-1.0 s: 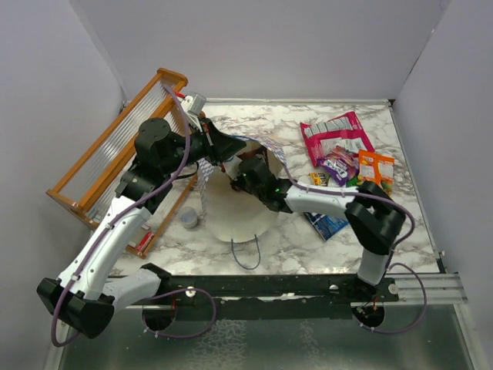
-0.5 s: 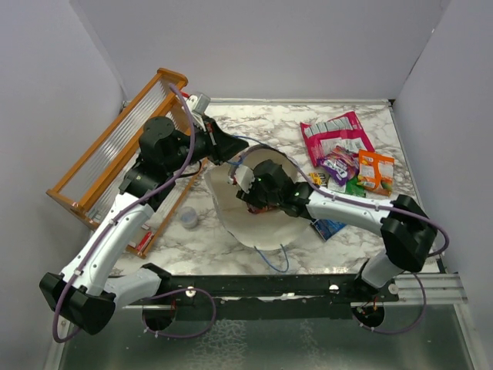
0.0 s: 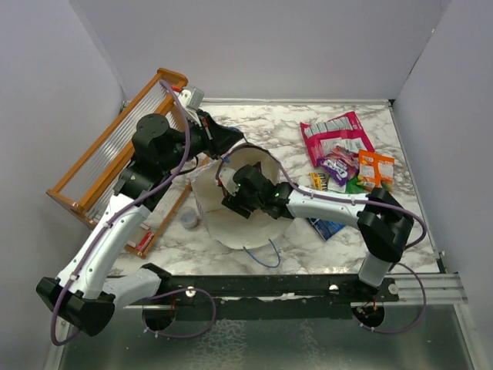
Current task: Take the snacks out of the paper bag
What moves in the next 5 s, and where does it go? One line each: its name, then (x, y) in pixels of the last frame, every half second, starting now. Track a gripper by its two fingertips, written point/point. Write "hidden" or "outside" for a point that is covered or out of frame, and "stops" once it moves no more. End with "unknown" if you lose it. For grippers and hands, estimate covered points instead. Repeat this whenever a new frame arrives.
paper bag with blue handles: (241, 197) (238, 197) (240, 201) (241, 202) (241, 201) (239, 198) (234, 197) (232, 190) (231, 186) (239, 183) (254, 179)
purple and pink candy packet: (240, 183) (235, 183) (231, 188) (230, 189) hidden hidden (233, 179) (238, 170) (251, 156) (287, 135) (326, 120)
robot's left gripper: (242, 132)/(242, 132) (239, 132)/(239, 132) (245, 137)/(245, 137) (249, 148)/(249, 148) (249, 149)/(249, 149) (247, 148)/(247, 148) (238, 140)/(238, 140) (240, 136)/(240, 136) (240, 129)/(240, 129) (243, 123)/(243, 123) (249, 117)/(249, 117)
robot's right gripper: (238, 205)/(248, 187) (241, 209)/(242, 189) (240, 211)/(236, 184) (231, 202)/(228, 176) (229, 195)/(228, 176) (230, 186)/(230, 183) (234, 186)/(234, 183) (231, 186)/(231, 183) (241, 167)/(242, 164) (289, 143)/(291, 140) (317, 126)/(320, 124)

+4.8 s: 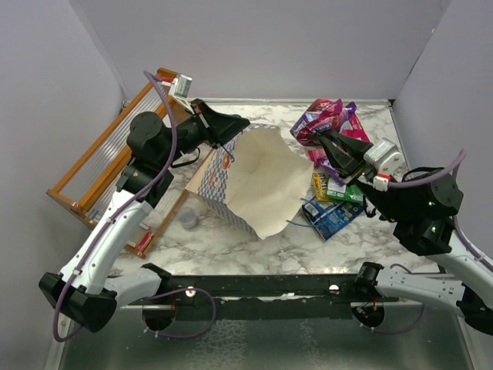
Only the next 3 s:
paper bag with blue handles: (250, 180) (260, 177) (246, 178) stops
purple and pink candy packet: (322, 121) (332, 119) (326, 104) (336, 143) (337, 158) stops
robot's left gripper: (249, 119)/(249, 119) (229, 114)/(229, 114) (215, 132)/(223, 129) (190, 109)/(215, 109) (174, 107)/(209, 118) (136, 106)/(176, 109) (114, 113)/(155, 111)
robot's right gripper: (314, 128)/(317, 125) (323, 123)/(327, 121) (323, 101)/(326, 100) (345, 122)/(347, 122) (333, 147)/(345, 148) (329, 122)/(354, 124) (377, 129)/(410, 112)

